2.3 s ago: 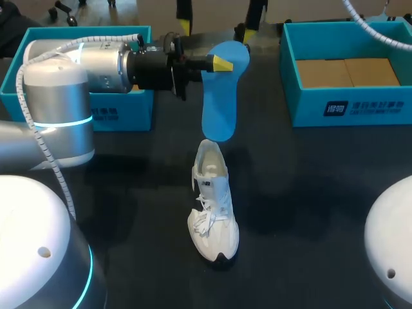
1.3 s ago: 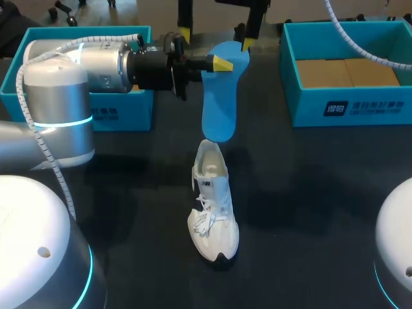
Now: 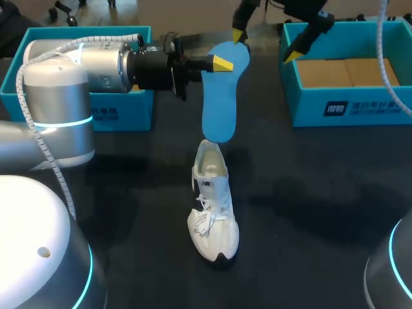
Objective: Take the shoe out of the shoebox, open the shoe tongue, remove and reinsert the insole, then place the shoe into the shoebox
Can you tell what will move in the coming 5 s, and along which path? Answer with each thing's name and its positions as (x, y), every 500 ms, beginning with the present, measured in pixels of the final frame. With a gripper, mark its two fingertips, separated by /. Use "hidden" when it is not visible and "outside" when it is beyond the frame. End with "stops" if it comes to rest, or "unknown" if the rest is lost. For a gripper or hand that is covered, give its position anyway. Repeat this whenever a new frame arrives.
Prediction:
black and blue insole: (222, 89) (222, 89) (222, 89) (222, 89) (221, 88) (221, 86) (220, 83) (220, 74) (223, 66) (223, 61) (224, 57)
robot's left gripper: (232, 70)/(232, 68) (232, 70)/(232, 68) (232, 70)/(232, 68) (232, 70)/(232, 68) (232, 70)/(232, 68) (232, 70)/(232, 68) (228, 65)/(228, 63) (226, 63)/(226, 62) (231, 57)/(231, 56) (231, 59)/(231, 59) (231, 62)/(231, 63)
robot's right gripper: (237, 43)/(281, 59) (250, 49)/(289, 69) (262, 57)/(295, 80) (270, 64)/(294, 91) (274, 67)/(287, 97) (278, 74)/(283, 104) stops

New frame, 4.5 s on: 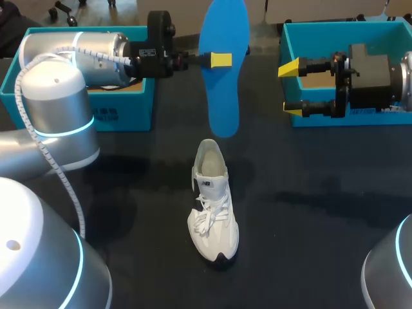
black and blue insole: (223, 61) (224, 57) (220, 52) (215, 55) (214, 59) (215, 63) (216, 63) stops
robot's left gripper: (231, 59)/(231, 59) (231, 62)/(231, 63) (227, 61)/(227, 63) (223, 60)/(222, 63) (222, 58)/(222, 60) (223, 62)/(223, 64) (224, 60)/(224, 62) (224, 62)/(224, 64) stops
robot's right gripper: (279, 75)/(283, 105) (279, 75)/(283, 106) (279, 75)/(284, 105) (279, 75)/(283, 105) (278, 75)/(283, 105) (276, 72)/(280, 103) (265, 66)/(271, 97) (258, 54)/(264, 88) (248, 54)/(255, 88) (233, 54)/(242, 87) (227, 61)/(234, 81)

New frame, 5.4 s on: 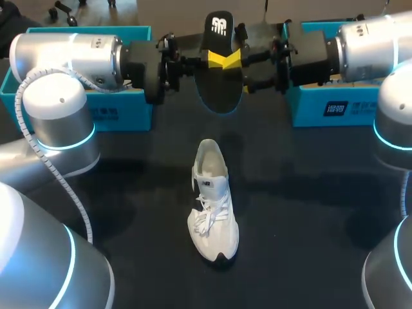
black and blue insole: (218, 66) (218, 66) (218, 67) (220, 70) (225, 72) (235, 70) (244, 60) (244, 53) (243, 52) (245, 52) (241, 57)
robot's left gripper: (226, 64)/(226, 66) (226, 64)/(226, 66) (226, 64)/(226, 66) (227, 57)/(226, 72) (227, 49)/(226, 79) (222, 47)/(220, 81) (205, 49)/(203, 89) (195, 62)/(194, 103) (195, 61)/(194, 103) (195, 69)/(190, 109) (188, 89)/(178, 126)
robot's right gripper: (223, 66)/(229, 83) (220, 72)/(224, 85) (218, 80)/(220, 85) (218, 82)/(219, 83) (223, 83)/(224, 84) (232, 84)/(233, 85) (243, 78)/(243, 79) (242, 73)/(243, 73) (242, 72)/(243, 72) (245, 73)/(246, 73) (240, 81)/(241, 81)

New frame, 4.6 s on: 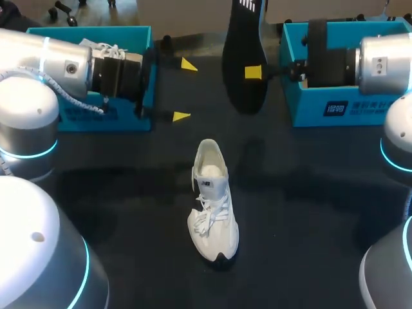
black and blue insole: (245, 52) (239, 58) (234, 68) (229, 72) (227, 75) (223, 83) (222, 91) (222, 99) (220, 105) (219, 110) (218, 111)
robot's left gripper: (195, 73)/(189, 112) (186, 92)/(176, 128) (184, 103)/(176, 139) (186, 111)/(178, 146) (191, 116)/(180, 151) (192, 130)/(179, 163) (190, 139)/(180, 172) (187, 143)/(179, 176) (190, 145)/(182, 177) stops
robot's right gripper: (246, 73)/(246, 73) (240, 84)/(240, 84) (234, 97)/(234, 97) (229, 102)/(229, 101) (229, 102)/(229, 102) (219, 112)/(219, 111) (217, 113)/(217, 113) (220, 126)/(220, 125) (220, 130)/(220, 130) (219, 134)/(219, 134) (219, 135)/(219, 135)

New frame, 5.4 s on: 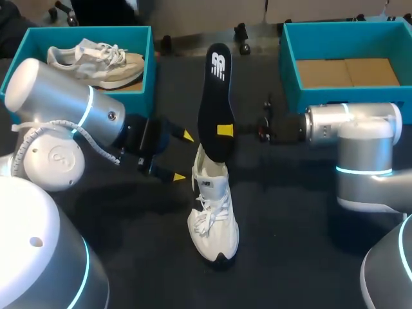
black and blue insole: (216, 106) (217, 109) (219, 112) (218, 111) (216, 109) (213, 109) (209, 111) (207, 117) (208, 124) (207, 131) (206, 138)
robot's left gripper: (190, 143)/(183, 176) (189, 144)/(182, 176) (189, 145)/(182, 177) (189, 145)/(182, 177) (187, 145)/(181, 177) (186, 145)/(179, 177) (183, 145)/(178, 177) (182, 145)/(178, 177) stops
robot's right gripper: (217, 130)/(217, 130) (219, 132)/(219, 132) (220, 136)/(220, 136) (219, 135)/(219, 134) (217, 131)/(217, 131) (213, 132)/(213, 132) (209, 134)/(209, 134) (207, 140)/(207, 139) (209, 146)/(209, 146) (209, 152)/(209, 151) (207, 160)/(207, 160)

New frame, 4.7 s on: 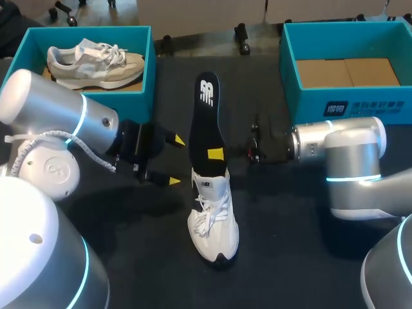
black and blue insole: (207, 133) (205, 142) (206, 143) (206, 143) (208, 142) (208, 149) (207, 156) (209, 155) (210, 156) (209, 163) (210, 166)
robot's right gripper: (208, 155)/(208, 155) (207, 163)/(207, 162) (207, 168)/(207, 167) (206, 164)/(207, 162) (206, 153)/(206, 152) (207, 162)/(207, 162) (206, 169)/(206, 169) (204, 160)/(205, 158) (203, 159)/(203, 159) (203, 168)/(204, 168) (203, 172)/(203, 172)

